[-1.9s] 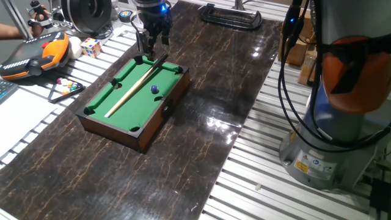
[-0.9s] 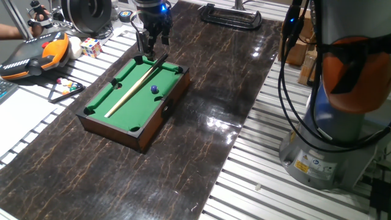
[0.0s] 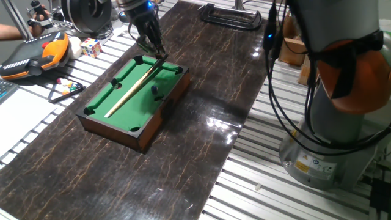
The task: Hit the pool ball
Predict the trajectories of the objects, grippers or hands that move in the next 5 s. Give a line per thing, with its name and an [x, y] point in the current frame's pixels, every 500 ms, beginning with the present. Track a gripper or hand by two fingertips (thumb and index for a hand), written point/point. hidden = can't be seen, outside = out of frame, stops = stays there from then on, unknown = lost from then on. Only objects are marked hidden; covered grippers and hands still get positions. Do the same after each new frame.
operator's hand: [40, 23]/[48, 12] [39, 22]/[48, 11] [39, 21]/[48, 10] [36, 15]/[46, 7] [32, 9]/[43, 3] [27, 7]/[37, 2] [23, 7]/[33, 9] [21, 5]/[30, 9] [19, 3]/[28, 6] stops

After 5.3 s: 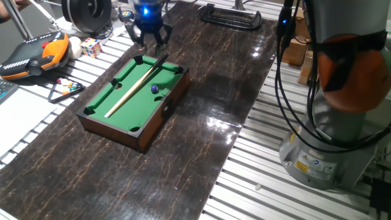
operator's hand: [18, 2]/[28, 4] [19, 3]/[29, 5] [21, 5]/[31, 8] [22, 5]/[31, 10] [22, 6]/[32, 11] [22, 7]/[32, 12] [22, 6]/[31, 12] [20, 4]/[31, 8] [19, 2]/[29, 4] stops
gripper: [146, 53]/[156, 54] [142, 56]/[155, 59] [141, 61]/[153, 65] [142, 65]/[152, 70] [143, 65]/[151, 71] [143, 69]/[151, 74] [143, 70]/[151, 75] [142, 71]/[152, 75] [141, 70]/[152, 75] [138, 72]/[150, 78] [138, 75]/[148, 79]

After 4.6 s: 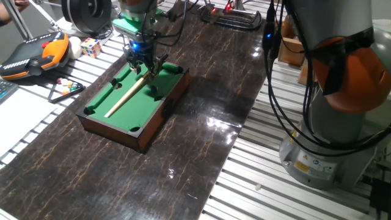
wooden pool cue: [137, 85] [137, 85] [136, 85] [137, 82] [144, 72] [151, 63] [156, 59] [158, 58] [158, 58] [159, 57] [161, 54]
gripper: [138, 73]/[150, 78] [138, 75]/[148, 79] [139, 77]/[146, 79] [142, 75]/[145, 77] [146, 63]/[150, 65] [154, 53]/[159, 54] [160, 48]/[164, 49] stops

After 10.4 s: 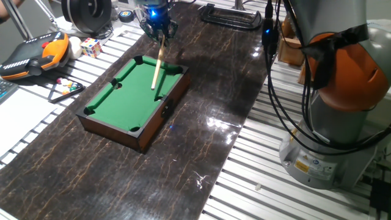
wooden pool cue: [160, 57] [158, 60] [156, 67] [156, 72] [156, 77] [156, 80] [155, 81] stops
gripper: [161, 44]/[165, 45] [160, 49]/[164, 49] [160, 56]/[164, 56] [161, 61]/[165, 62] [161, 65]/[165, 66] [161, 68]/[164, 69] [160, 71]/[164, 73] [158, 69]/[166, 71] [163, 62]/[168, 64] [169, 61]/[169, 61] [172, 61]/[172, 61]

